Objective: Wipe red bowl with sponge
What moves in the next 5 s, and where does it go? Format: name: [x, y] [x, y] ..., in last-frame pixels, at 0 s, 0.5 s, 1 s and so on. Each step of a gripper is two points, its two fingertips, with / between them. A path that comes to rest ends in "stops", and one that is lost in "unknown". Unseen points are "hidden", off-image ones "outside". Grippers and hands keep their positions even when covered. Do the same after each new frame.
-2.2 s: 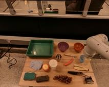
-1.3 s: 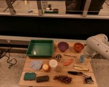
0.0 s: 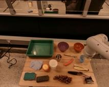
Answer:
robot's right gripper: [85, 64]/[82, 52] [85, 64]/[82, 52] [81, 65]/[77, 53] [76, 68]/[71, 55] [70, 71]/[64, 58] [70, 71]/[64, 58] [66, 72]/[60, 59] [58, 72]/[52, 59] [50, 75]/[44, 62] [48, 77]/[42, 64] [46, 79]/[40, 65]

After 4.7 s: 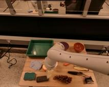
robot's right gripper: [48, 77]/[42, 64] [43, 80]/[36, 67] [34, 85]/[27, 72] [34, 84]/[27, 71] [33, 85]/[27, 72] [30, 84]/[25, 71] [30, 84]/[26, 71] [30, 84]/[26, 72] [31, 84]/[27, 71] stops

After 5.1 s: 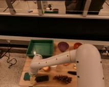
green sponge: [30, 76] [30, 76] [30, 77] [30, 78] [28, 78] [27, 77] [26, 75] [26, 75] [28, 73] [30, 68] [35, 63]
robot's right gripper: [31, 83]/[28, 71] [31, 84]/[28, 71] [30, 82]/[28, 73] [29, 79]/[29, 77] [29, 77]/[28, 76] [27, 77]/[27, 76] [27, 75]/[27, 74] [27, 75]/[27, 74] [28, 73]/[28, 72] [30, 69]/[30, 68] [36, 62]/[36, 62]

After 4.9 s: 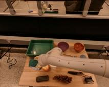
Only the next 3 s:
green sponge: [34, 63] [37, 62] [38, 60] [45, 50] [54, 45] [53, 45] [59, 41]
robot's right gripper: [34, 63]/[34, 62] [38, 62]/[38, 61] [39, 61]/[39, 60] [44, 52]/[44, 51] [54, 45]/[54, 45] [54, 45]/[54, 45] [59, 42]/[59, 41]

